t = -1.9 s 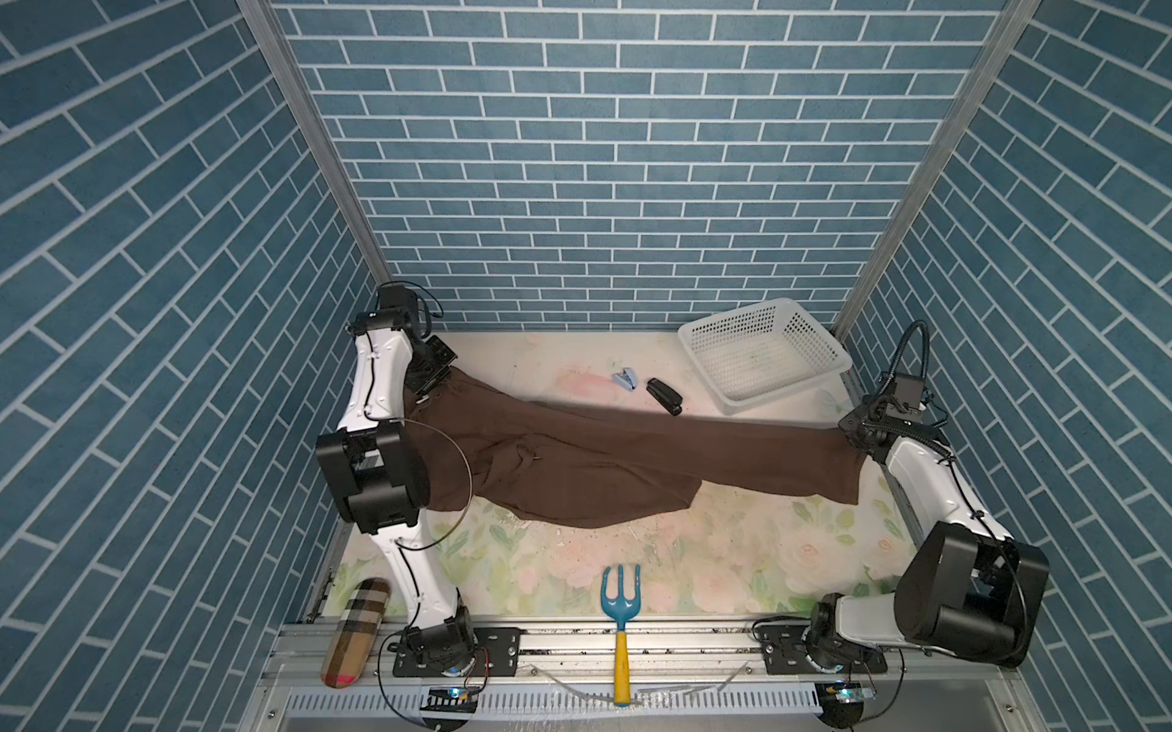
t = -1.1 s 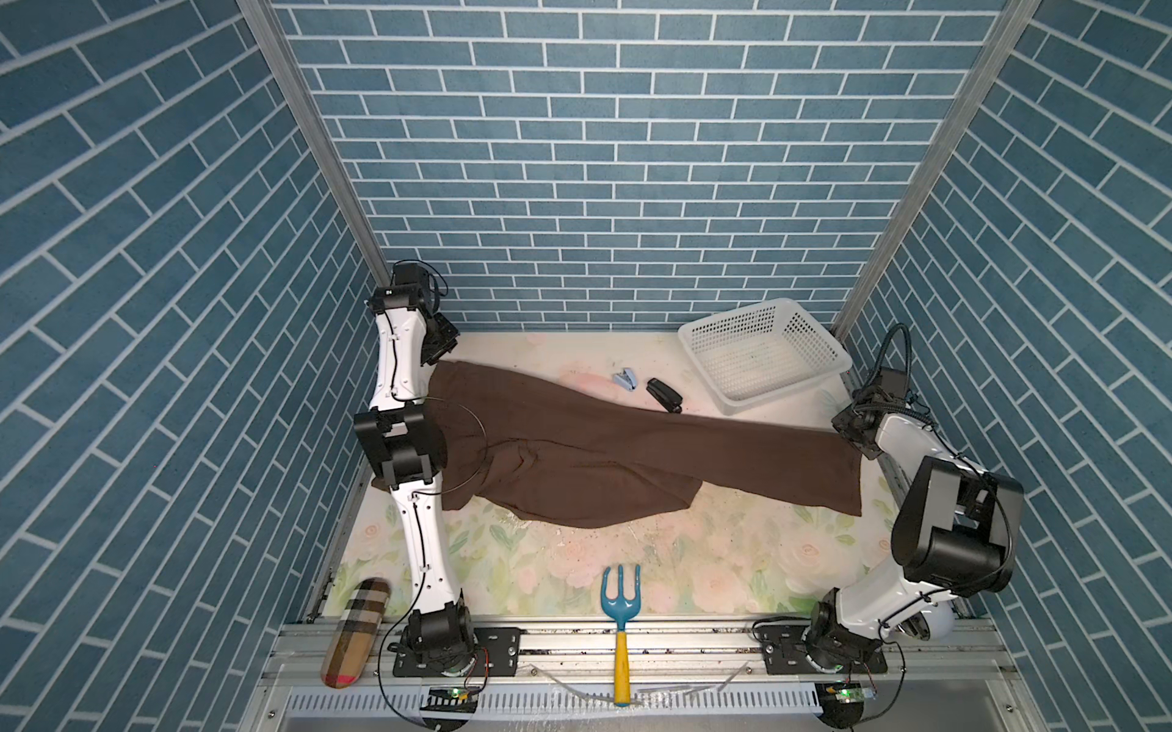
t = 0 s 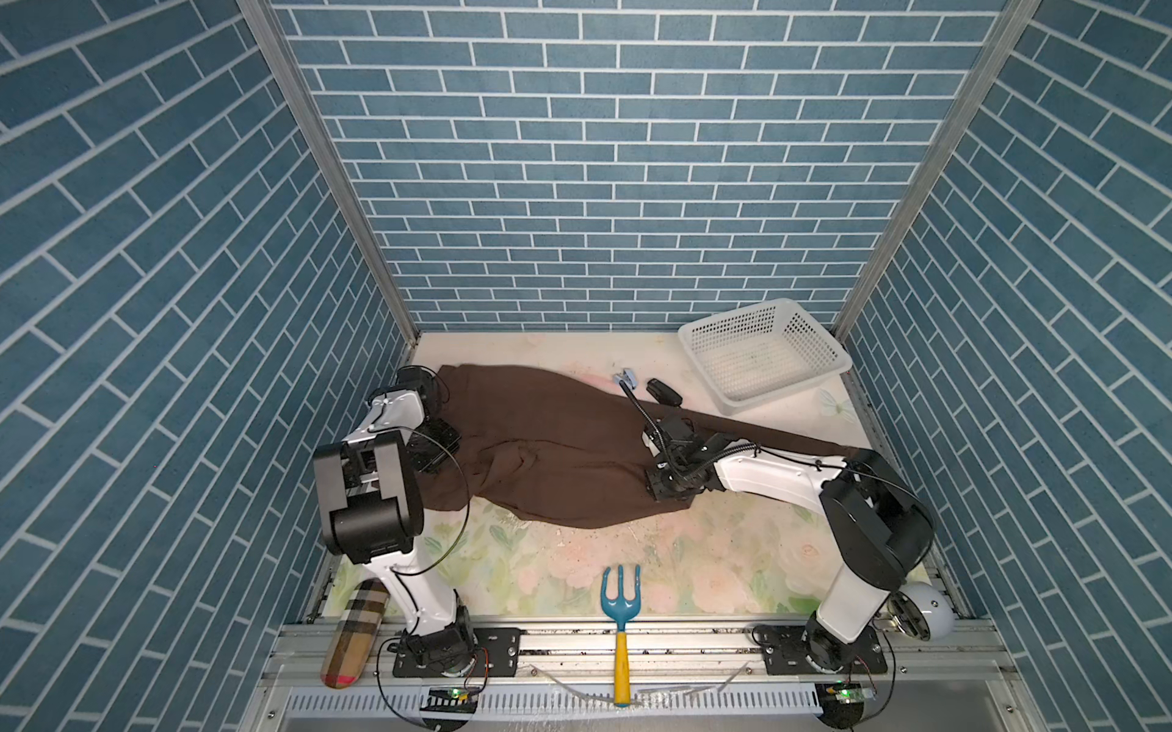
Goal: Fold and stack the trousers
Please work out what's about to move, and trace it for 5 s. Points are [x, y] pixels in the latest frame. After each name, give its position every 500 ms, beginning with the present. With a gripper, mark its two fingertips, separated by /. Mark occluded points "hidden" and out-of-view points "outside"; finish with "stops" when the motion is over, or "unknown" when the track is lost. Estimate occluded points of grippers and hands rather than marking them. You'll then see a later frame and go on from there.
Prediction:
brown trousers: [584, 454] [584, 454] [597, 457] [607, 466] [612, 473] [613, 476] [613, 476] [613, 476] [613, 476] [613, 476] [612, 495]
robot's left gripper: [437, 470]/[448, 460] [441, 473]/[450, 464] [440, 471]/[448, 463] [437, 475]/[444, 467] [411, 491]/[418, 483] [450, 438]/[462, 429] [466, 432]/[469, 429] [424, 490]/[426, 487] [440, 422]/[443, 420] [465, 419]/[465, 419] [440, 476]/[440, 476]
robot's right gripper: [648, 488]/[665, 482] [673, 483]/[673, 483] [754, 503]/[754, 503] [839, 511]/[839, 511] [803, 535]/[827, 559] [809, 499]/[809, 499] [806, 489]/[806, 489] stops

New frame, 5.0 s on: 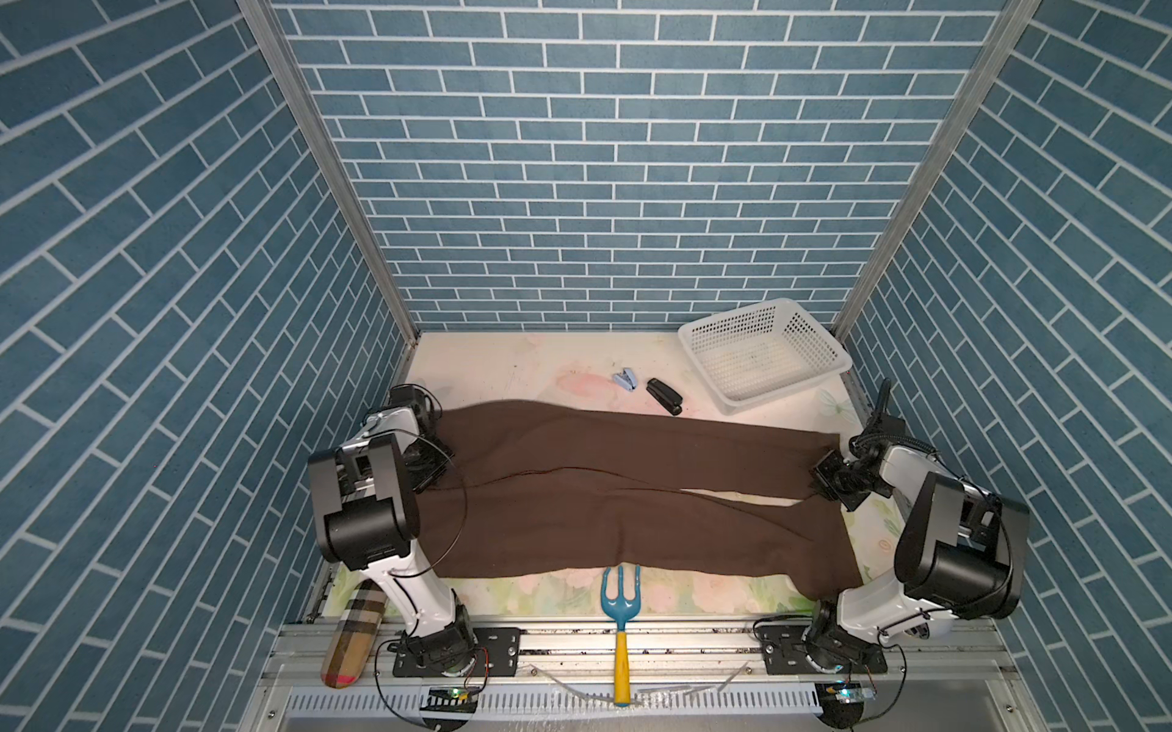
white plastic basket: [764, 353] [764, 353] [762, 350] [738, 335] stops
robot's left gripper: [435, 483]/[435, 483] [455, 432]/[458, 431] [511, 444]/[513, 443] [512, 437]/[514, 435] [514, 449]/[517, 447] [531, 469]/[534, 467] [550, 445]/[553, 443] [564, 413]/[569, 411] [541, 432]/[546, 429] [502, 500]/[507, 497] [496, 509]/[500, 505]
robot's right gripper: [811, 487]/[811, 487] [795, 458]/[795, 458] [754, 426]/[754, 426] [738, 419]/[738, 419] [752, 426]/[752, 426] [757, 452]/[757, 452] [763, 433]/[763, 433] [783, 410]/[783, 410] [806, 451]/[814, 457] [823, 513]/[823, 513] [813, 518]/[813, 518]

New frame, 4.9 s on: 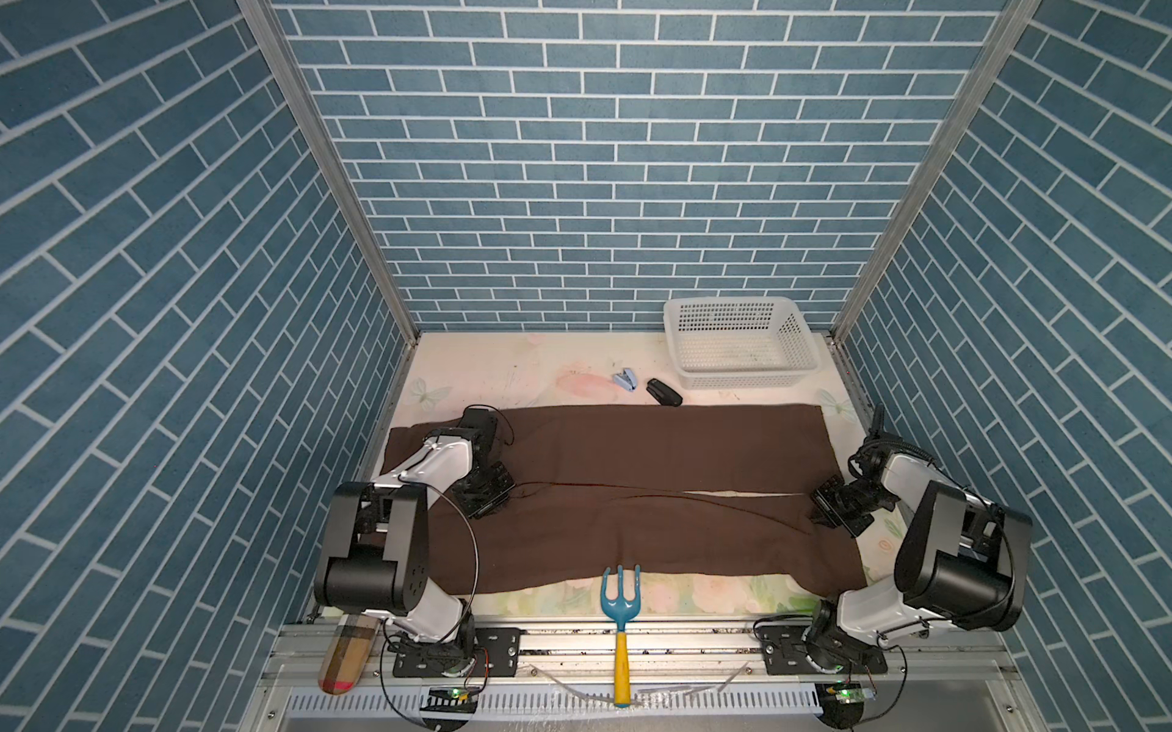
brown trousers: [601, 494] [604, 488] [604, 481] [604, 481] [604, 481] [604, 481] [604, 481] [604, 481] [604, 481] [611, 478] [617, 474]
robot's left gripper: [499, 510]/[503, 507] [494, 489]/[511, 476] [490, 483]/[502, 474] [456, 502]/[469, 492] [418, 526]/[445, 497] [421, 546]/[448, 514] [417, 573]/[448, 532] [413, 600]/[442, 552] [413, 588]/[433, 549] [411, 543]/[412, 541] [361, 519]/[363, 516]
robot's right gripper: [812, 520]/[812, 520] [818, 474]/[818, 474] [828, 465]/[828, 465] [842, 480]/[842, 480] [882, 526]/[887, 534] [875, 524]/[883, 541] [877, 525]/[877, 526] [873, 518]/[873, 519] [873, 518]/[873, 519] [871, 519]/[872, 520] [886, 513]/[886, 514]

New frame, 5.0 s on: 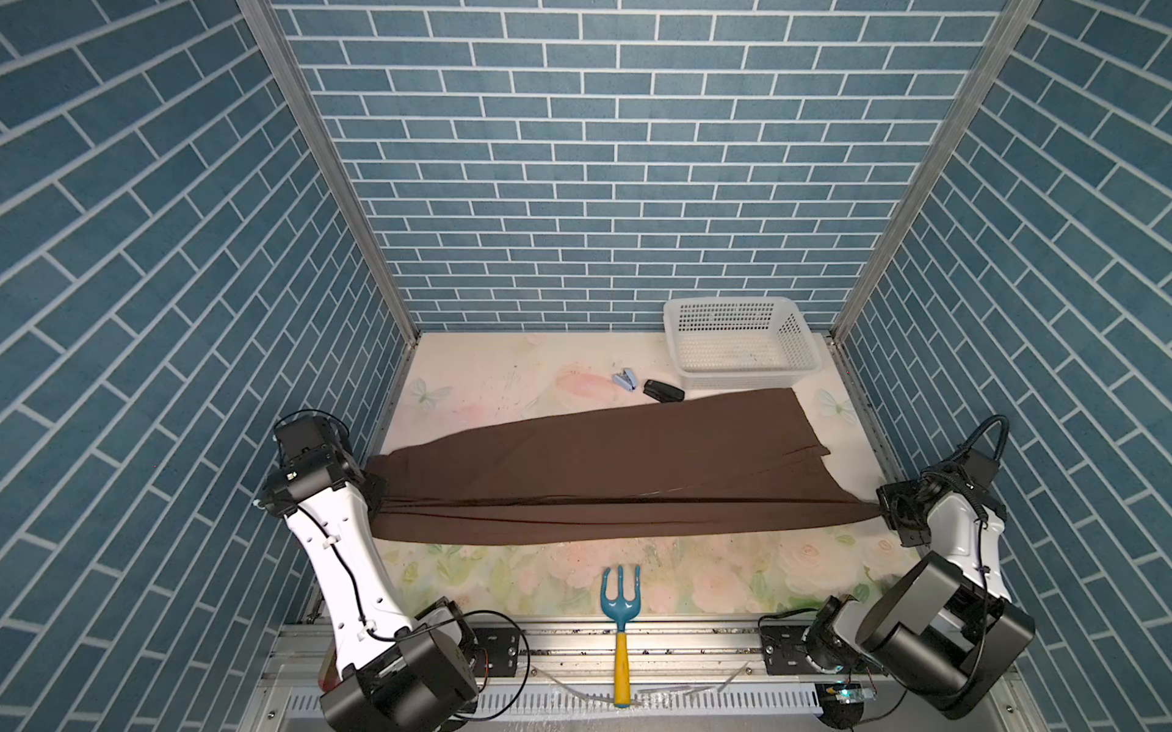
robot's left gripper: [361, 519]/[363, 516] [361, 516]/[362, 513] [366, 502]/[367, 500] [373, 483]/[374, 481] [386, 462]/[387, 460] [363, 485]/[386, 453] [394, 463]/[413, 442] [431, 506]/[451, 486] [429, 489]/[453, 466] [456, 465]/[456, 465] [441, 398]/[463, 383]
robot's right gripper: [886, 513]/[886, 514] [892, 454]/[892, 455] [875, 435]/[876, 435] [850, 403]/[850, 404] [835, 388]/[836, 388] [837, 384]/[846, 391] [841, 405]/[841, 405] [775, 444]/[775, 444] [778, 475]/[778, 475] [803, 507]/[803, 507] [805, 510]/[805, 510]

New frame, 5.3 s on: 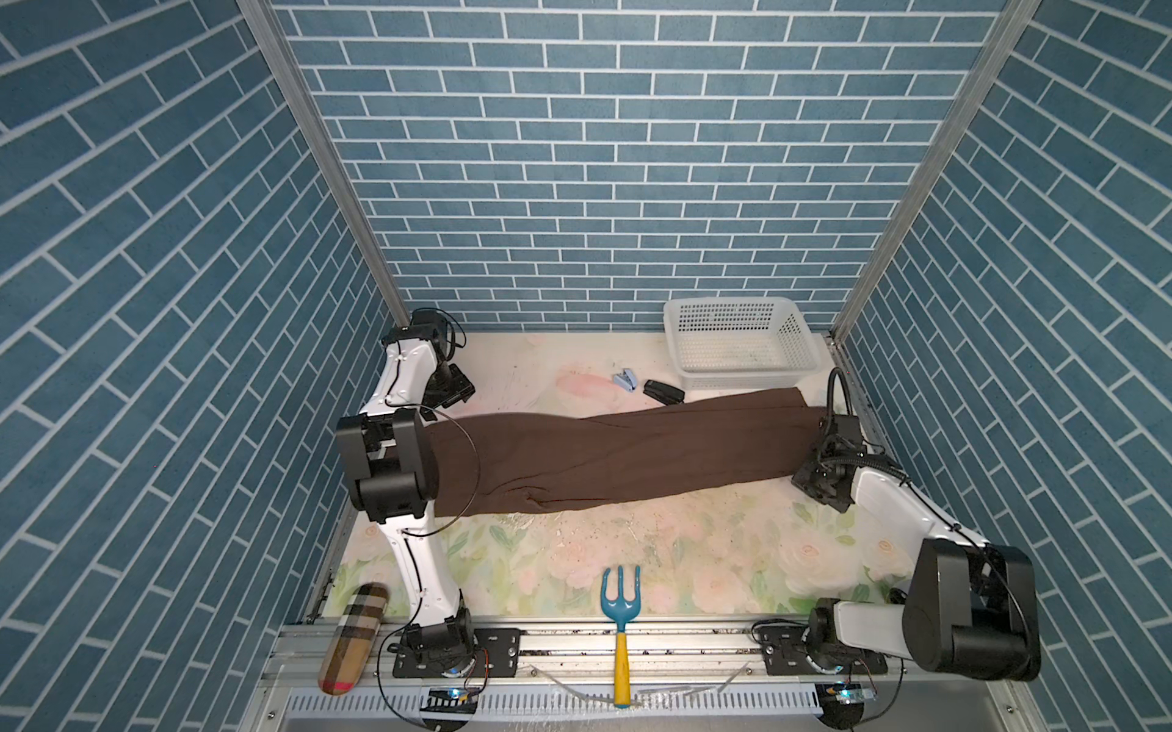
robot's left gripper: [438, 417]/[463, 400] [431, 428]/[460, 414] [430, 433]/[458, 419] [427, 427]/[457, 412] [444, 423]/[445, 423] [422, 413]/[423, 413] [384, 443]/[385, 442] [363, 507]/[363, 507] [385, 475]/[385, 475] [401, 455]/[402, 454] [415, 454]/[419, 451]
robot's right gripper: [813, 487]/[813, 487] [808, 434]/[818, 443] [807, 411]/[817, 420] [814, 416]/[815, 417] [816, 413]/[816, 413] [838, 407]/[838, 407] [881, 402]/[881, 402] [905, 406]/[905, 406] [877, 420]/[877, 420] [850, 398]/[850, 398] [818, 397]/[821, 399]

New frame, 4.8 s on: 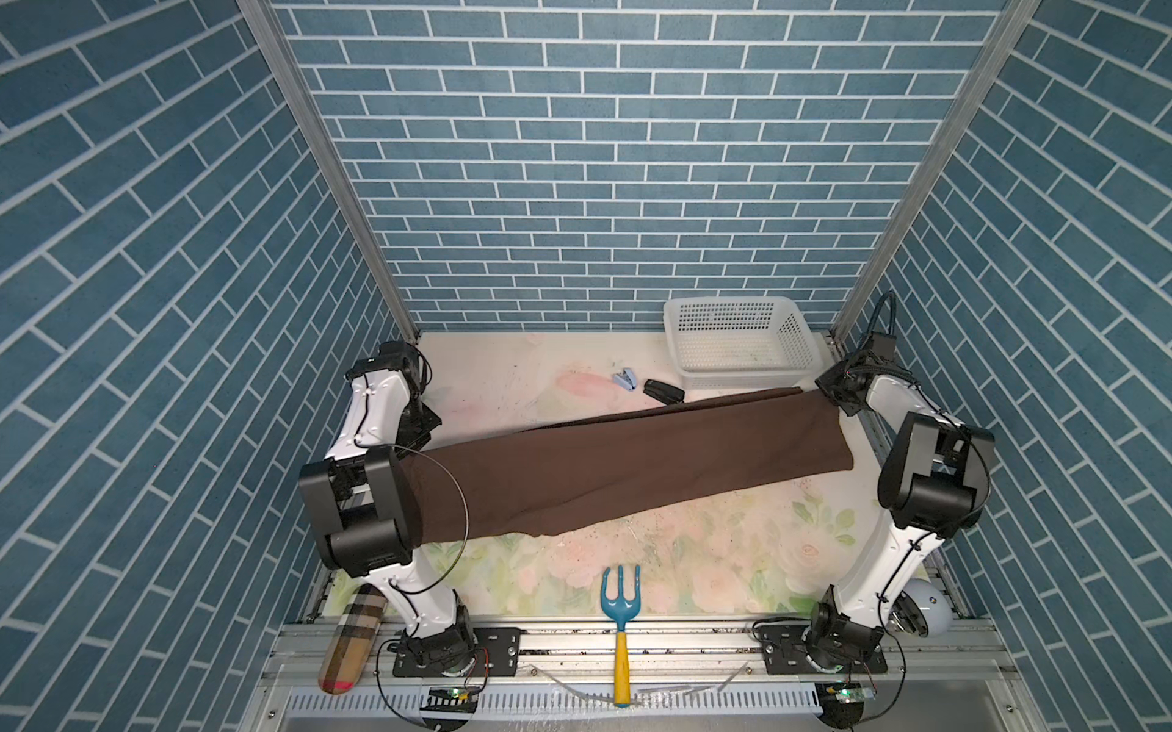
robot's left gripper: [412, 453]/[413, 453] [411, 434]/[419, 429] [478, 416]/[489, 411] [615, 405]/[628, 406] [667, 416]/[683, 419] [687, 436]/[702, 440] [688, 445]/[700, 446] [642, 458]/[651, 456] [641, 457]/[650, 455] [615, 450]/[623, 446] [593, 454]/[606, 448]
robot's right gripper: [828, 389]/[828, 390] [821, 396]/[828, 403] [841, 396]/[860, 413] [816, 448]/[842, 470] [815, 445]/[833, 460] [837, 445]/[839, 446] [813, 402]/[815, 403] [711, 415]/[713, 415] [663, 475]/[665, 474] [648, 483]/[650, 482] [642, 477]/[663, 471]

